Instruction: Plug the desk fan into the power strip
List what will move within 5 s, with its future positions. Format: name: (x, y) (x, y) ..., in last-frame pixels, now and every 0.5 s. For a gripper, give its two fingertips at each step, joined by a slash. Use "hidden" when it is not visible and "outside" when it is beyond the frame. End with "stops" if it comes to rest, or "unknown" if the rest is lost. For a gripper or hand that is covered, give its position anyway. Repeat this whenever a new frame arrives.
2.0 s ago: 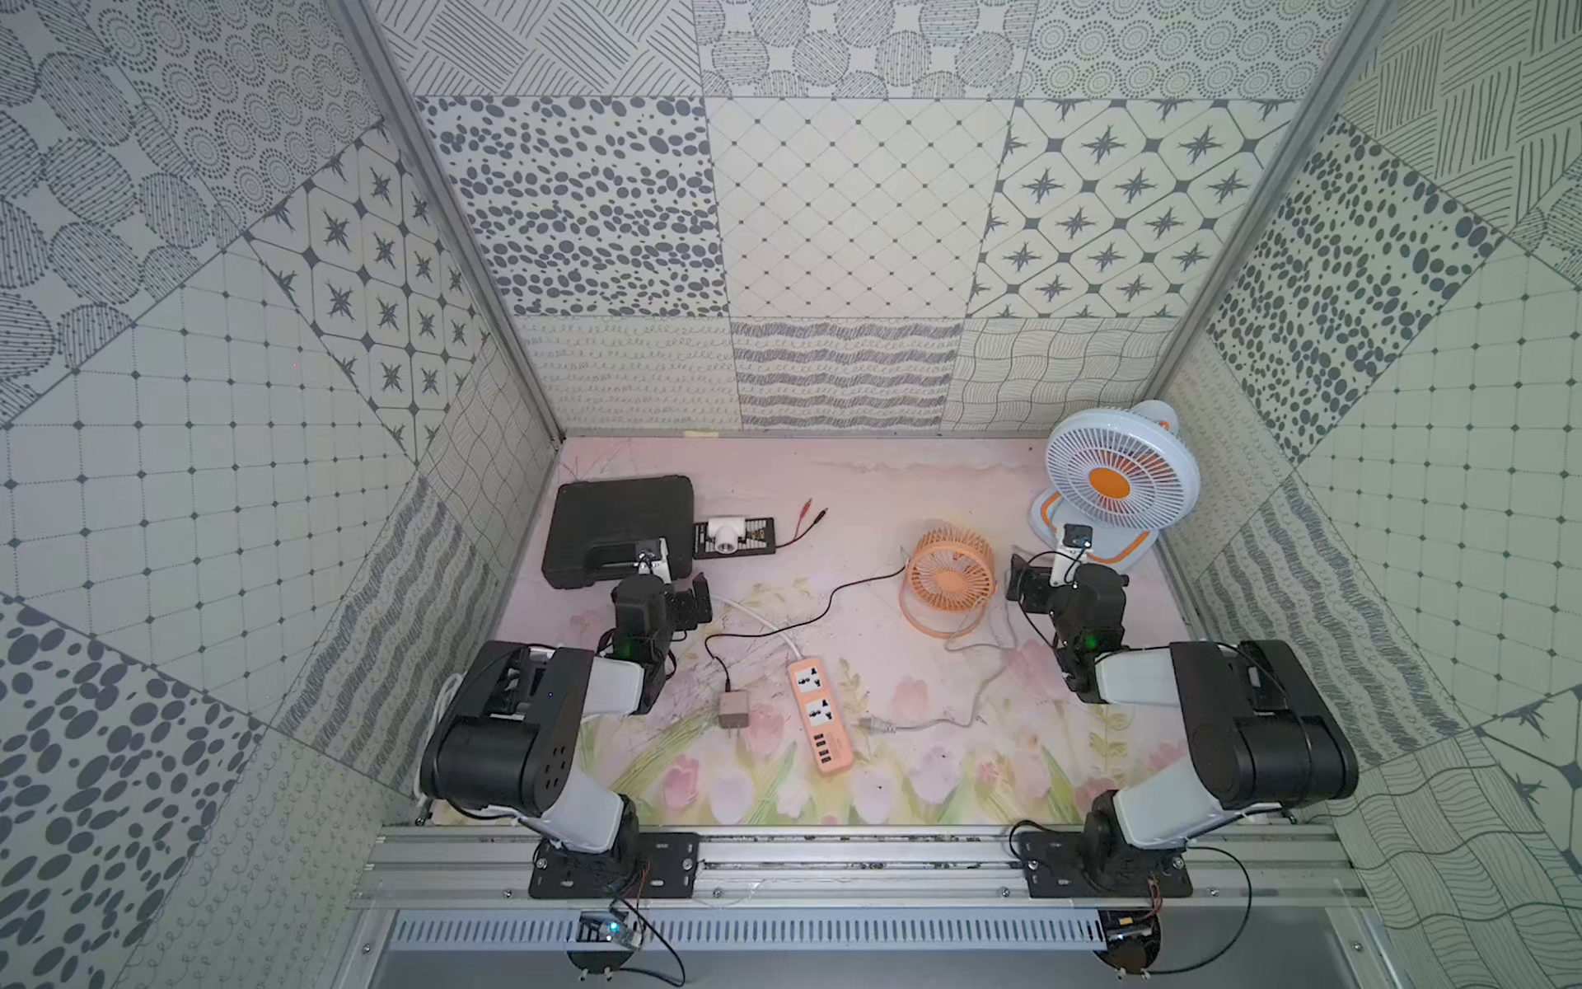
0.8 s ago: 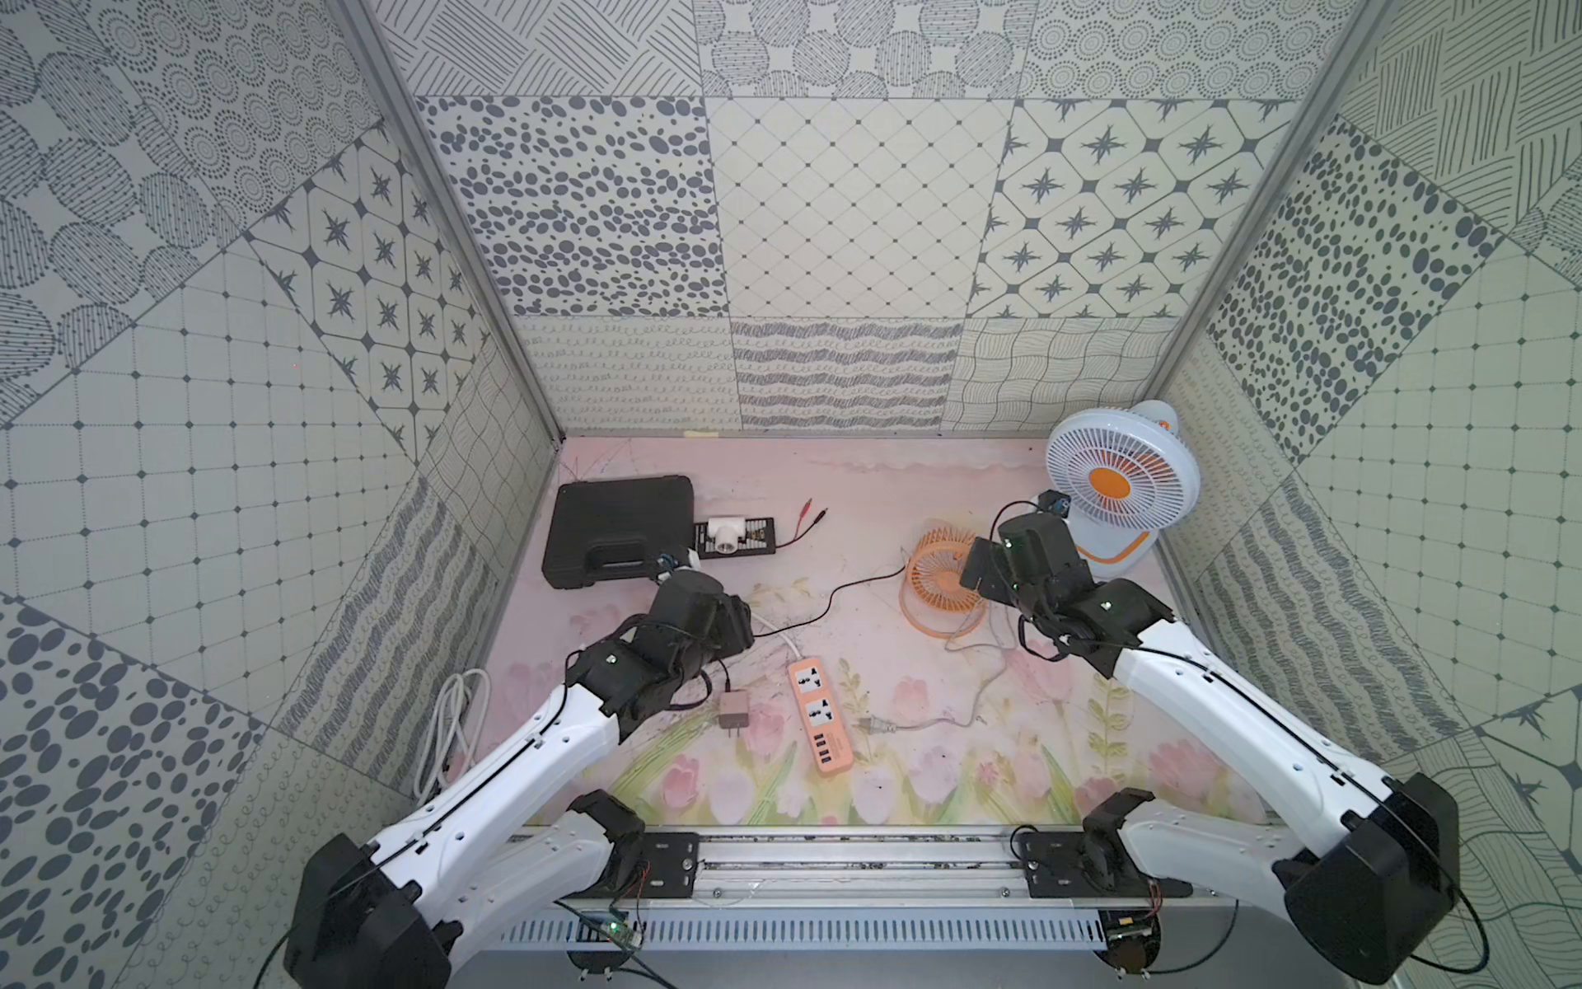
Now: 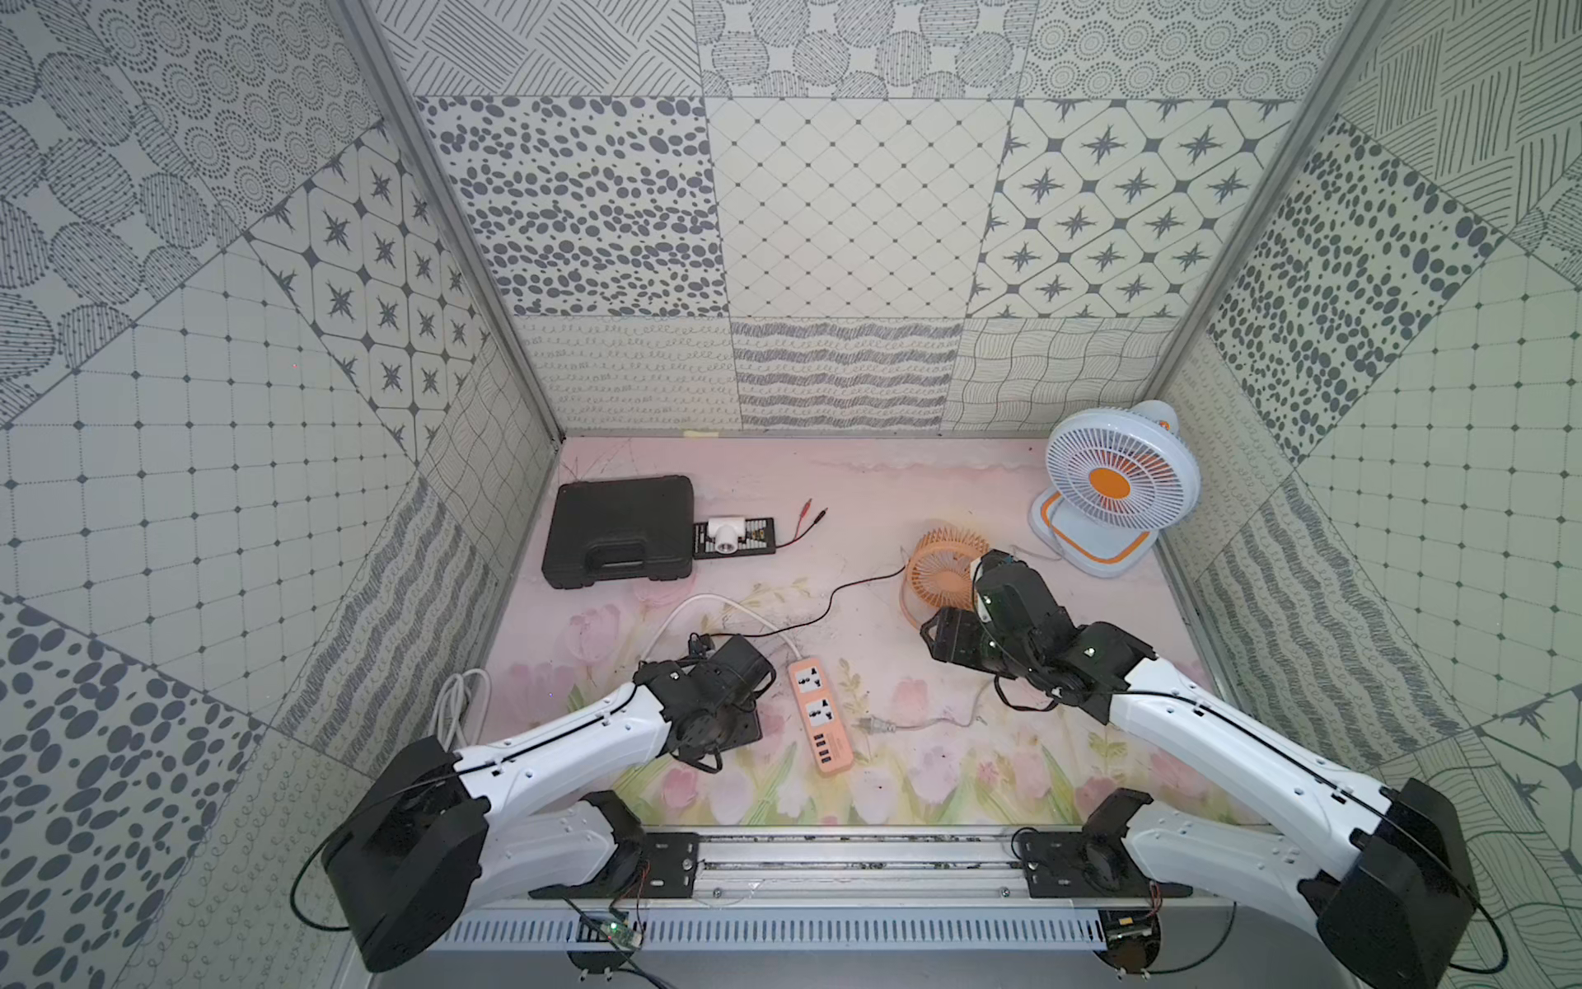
pink power adapter plug: hidden hidden hidden hidden (860, 680) (870, 687) (874, 692) (876, 691) (887, 680) (913, 656) (878, 672)
robot's left gripper: (713, 736)/(750, 724) (713, 721)/(749, 710) (716, 713)/(745, 704) (760, 666)/(787, 665) (842, 675)/(864, 692) (865, 680)/(883, 705) (870, 679)/(888, 707) (869, 677)/(887, 706) (841, 652)/(879, 692) (770, 677)/(801, 673) (775, 729)/(795, 720)
robot's right gripper: (923, 628)/(964, 639) (869, 677)/(915, 672) (850, 675)/(895, 670) (850, 624)/(879, 631) (865, 640)/(894, 643) (860, 666)/(888, 667) (865, 679)/(890, 679) (871, 686)/(885, 685) (887, 670)/(903, 669) (919, 637)/(935, 638) (873, 666)/(888, 664)

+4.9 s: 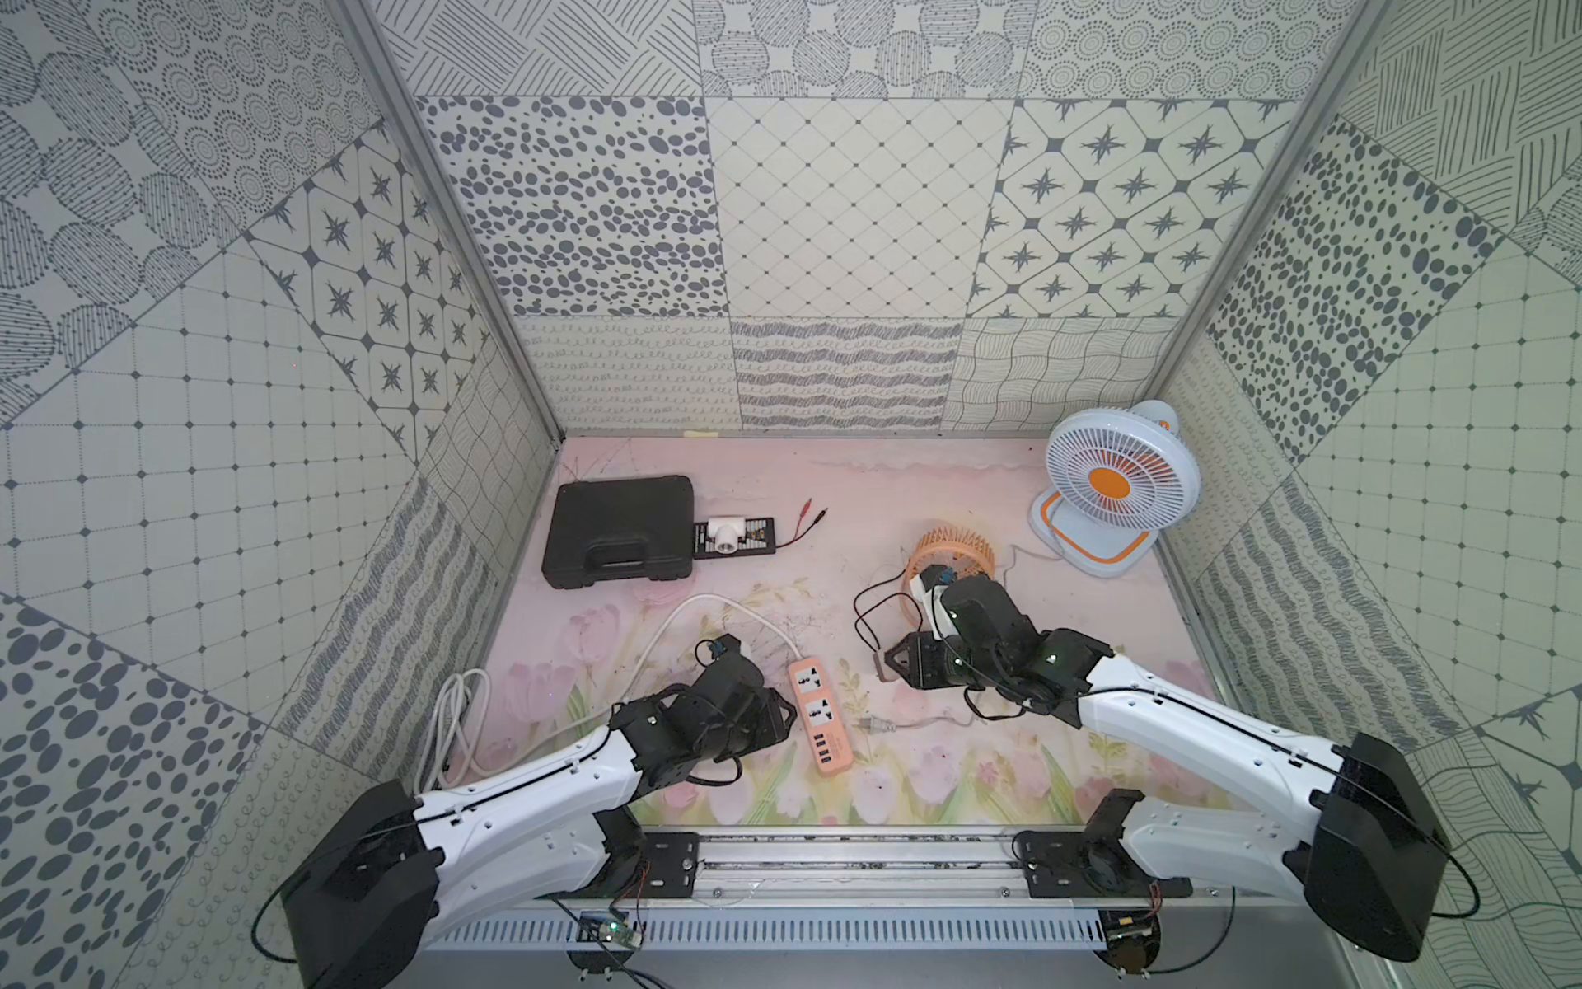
pink power adapter plug: (887, 665) (853, 690) (853, 685) (850, 687) (847, 695) (854, 682) (885, 628) (852, 665) (837, 673) stops
robot's left gripper: (770, 722)/(794, 712) (783, 735)/(803, 725) (795, 730)/(812, 720) stops
robot's right gripper: (886, 659)/(901, 658) (850, 682)/(866, 679) (849, 677)/(864, 674) (847, 682)/(862, 679) (842, 699)/(858, 695) (843, 685)/(859, 682) (887, 616)/(901, 618) (850, 662)/(865, 659) (830, 666)/(846, 663) stops

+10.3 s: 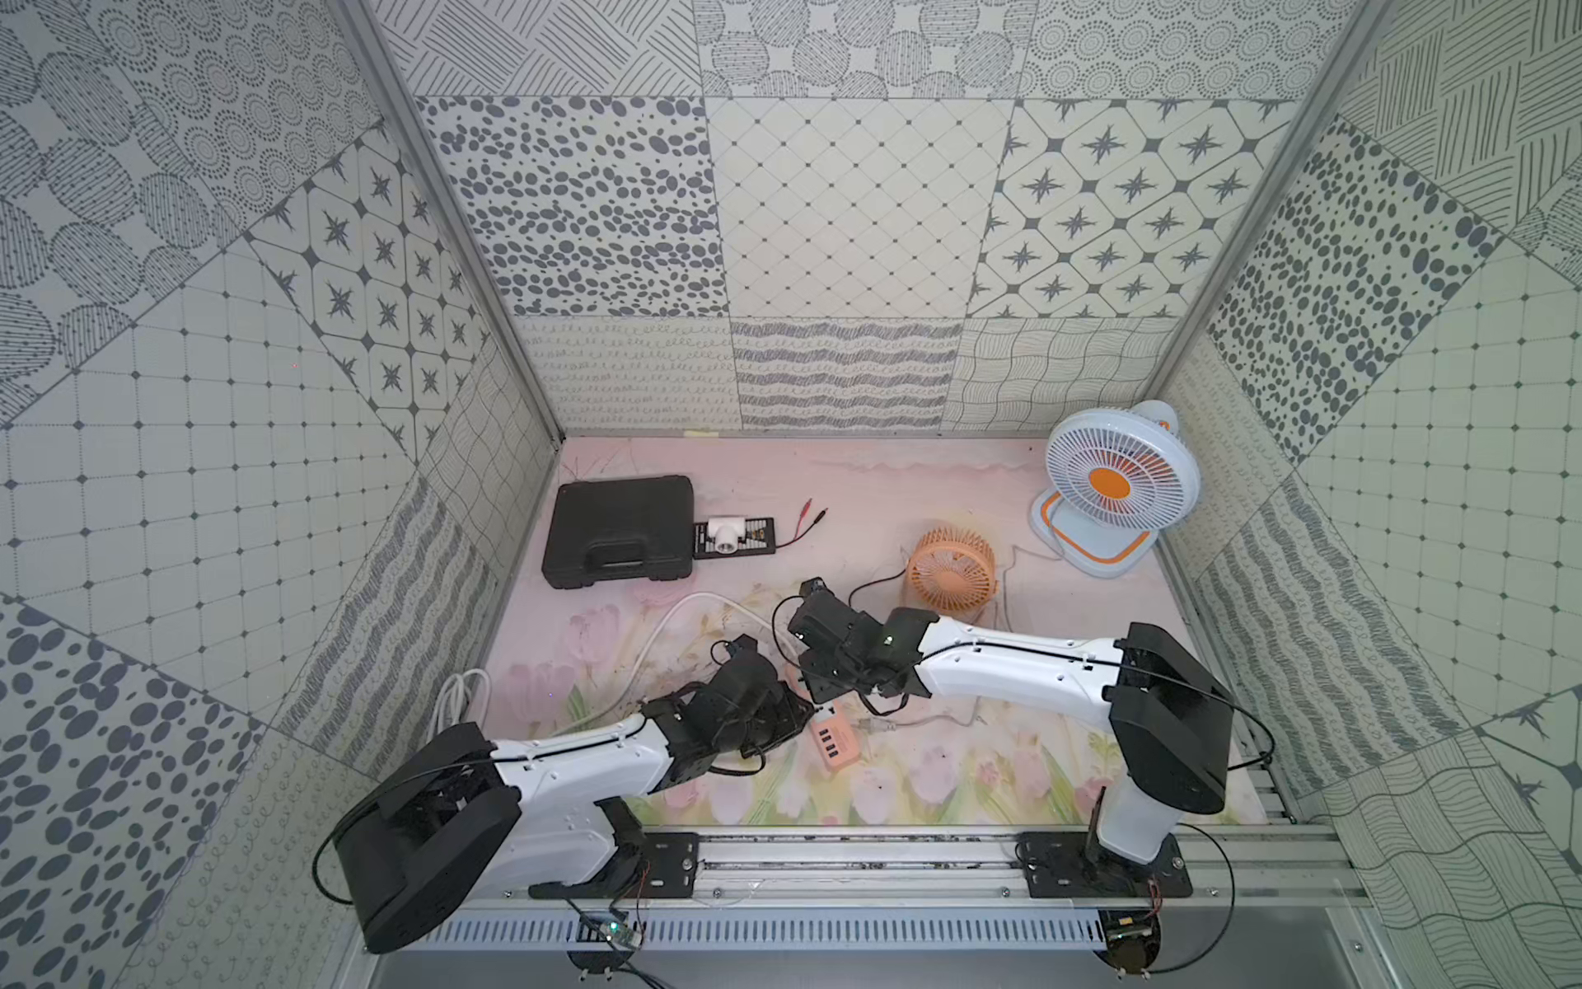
robot's left gripper: (802, 715)/(811, 711) (804, 714)/(812, 710) (804, 714)/(811, 710) (804, 714)/(810, 710) (801, 711)/(808, 708) (802, 712)/(808, 708) (784, 717)/(802, 705) (768, 720)/(787, 709) (771, 724)/(788, 714) (772, 724)/(789, 714) (785, 713)/(799, 703)

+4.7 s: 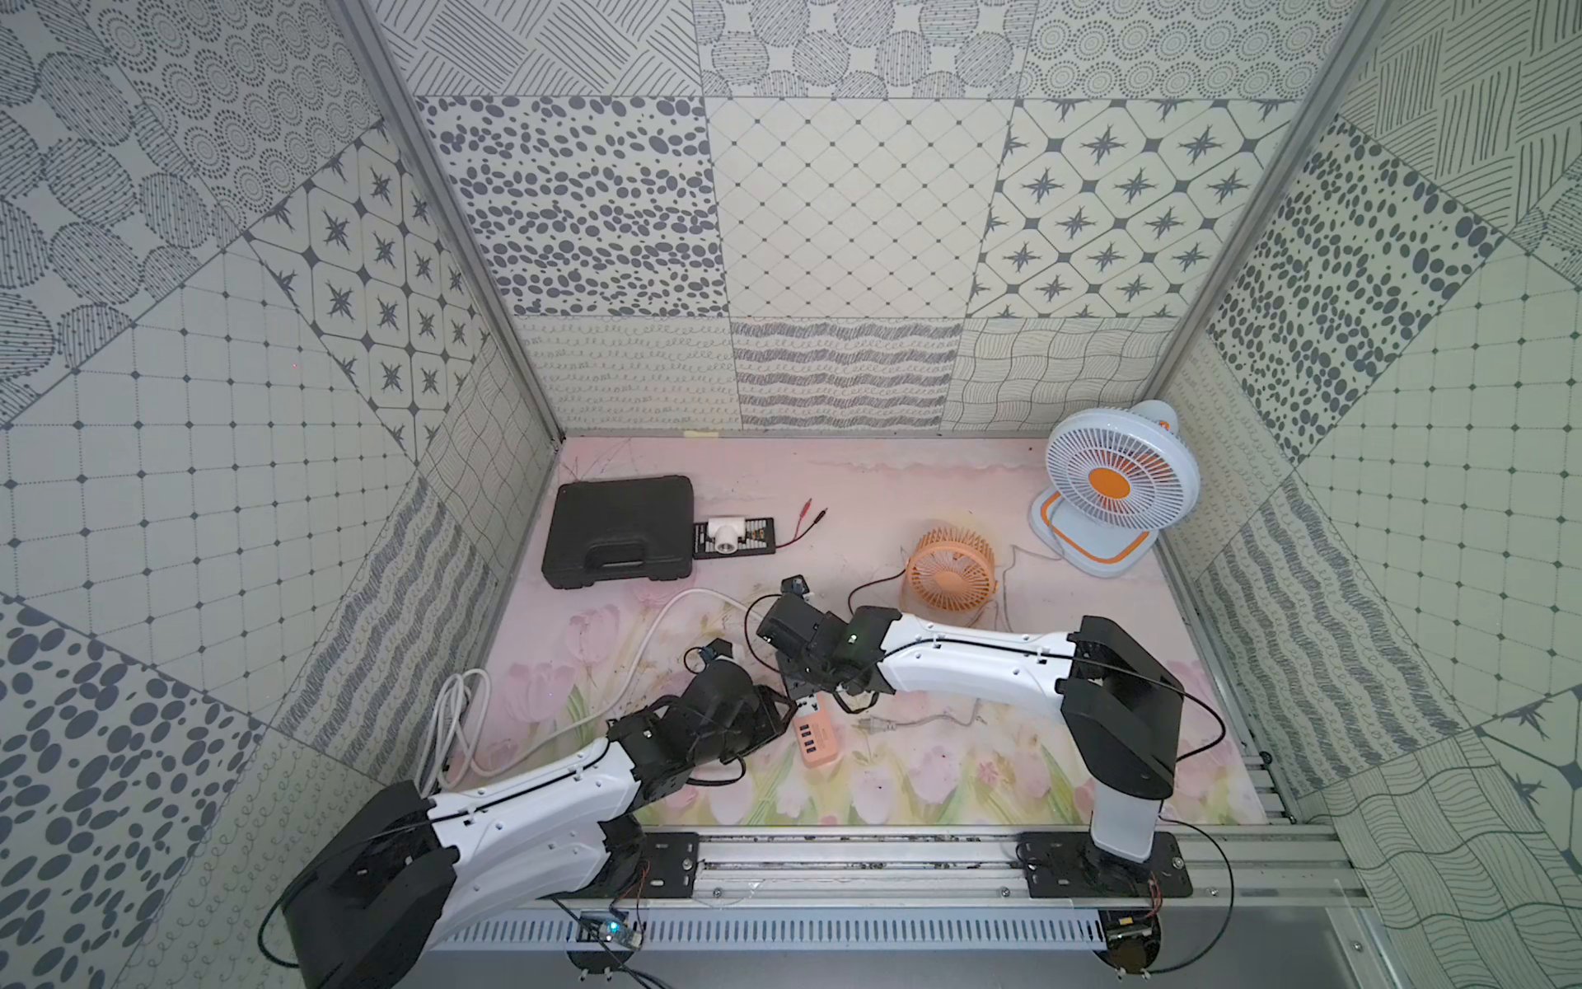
robot's right gripper: (795, 678)/(812, 671) (795, 677)/(812, 671) (795, 677)/(812, 671) (795, 677)/(812, 671) (793, 671)/(812, 664) (793, 704)/(828, 691) (814, 714)/(858, 698) (859, 734)/(873, 730) (845, 737)/(864, 733) (792, 659)/(820, 652) (797, 659)/(808, 655)

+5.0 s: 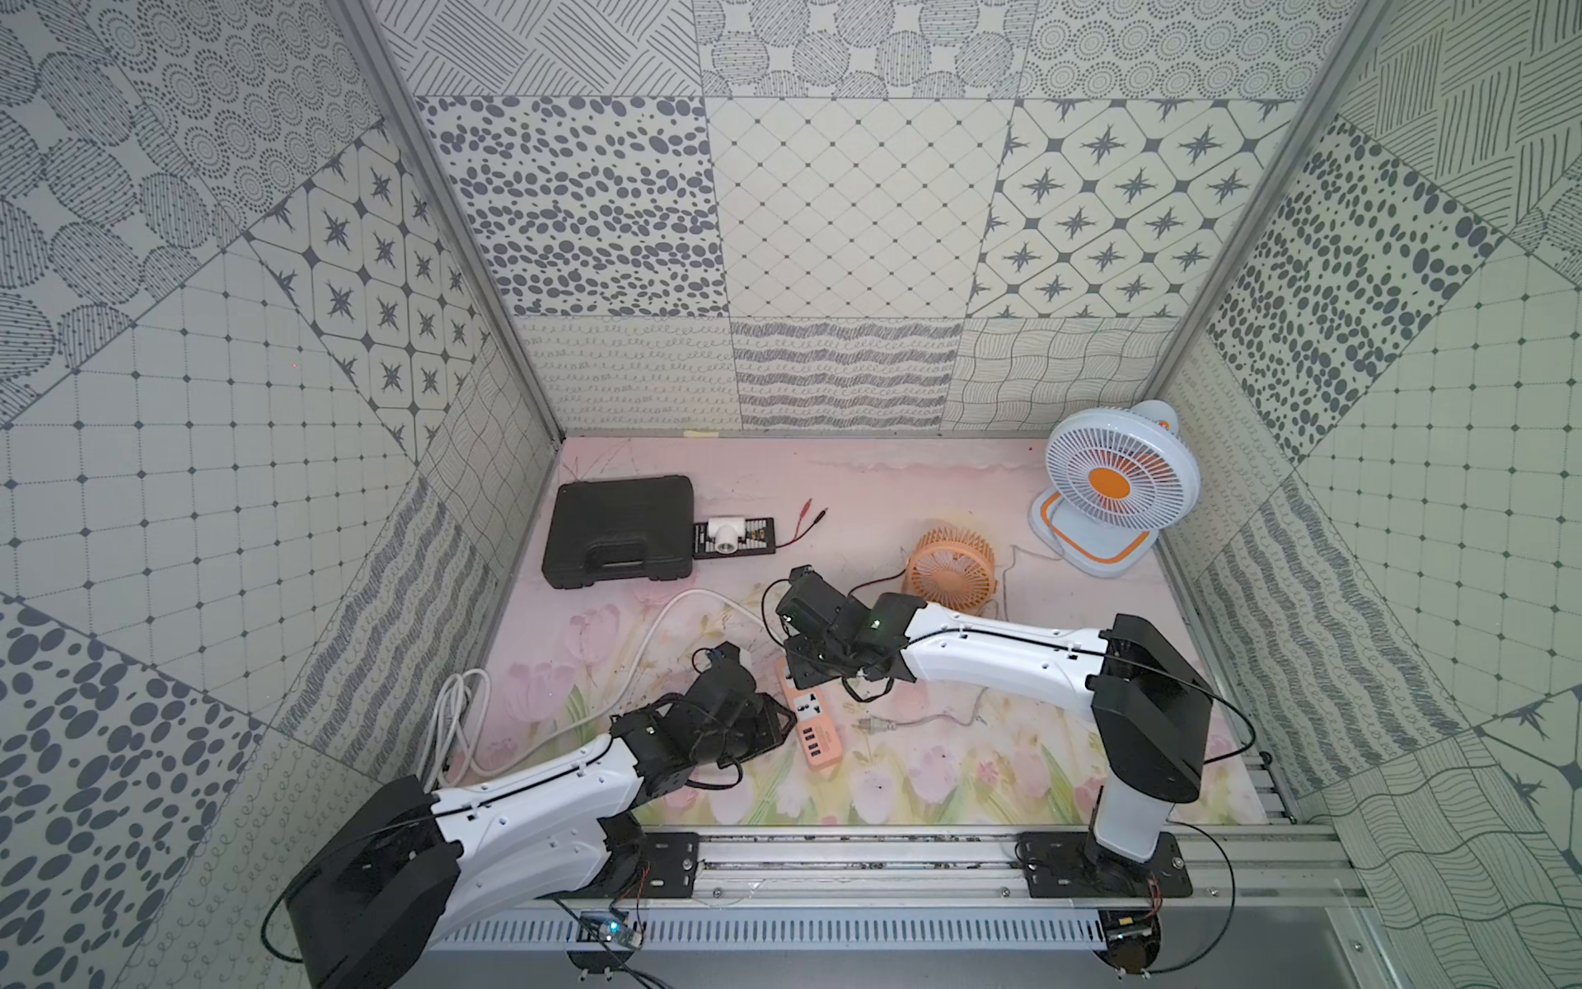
robot's left gripper: (780, 726)/(795, 719) (780, 726)/(795, 719) (783, 718)/(798, 711) (799, 707)/(811, 703) (832, 726)/(844, 725) (847, 727)/(858, 726) (846, 729)/(857, 728) (846, 728)/(861, 728) (862, 723)/(887, 721) (881, 723)/(905, 721) (889, 727)/(908, 730)
robot's right gripper: (796, 660)/(809, 655) (798, 658)/(811, 654) (806, 662)/(836, 653) (911, 729)/(938, 730) (925, 737)/(951, 751) (906, 720)/(930, 736) (900, 713)/(911, 723) (912, 715)/(914, 717) (917, 693)/(919, 694) (913, 687)/(915, 688) (910, 683)/(912, 684)

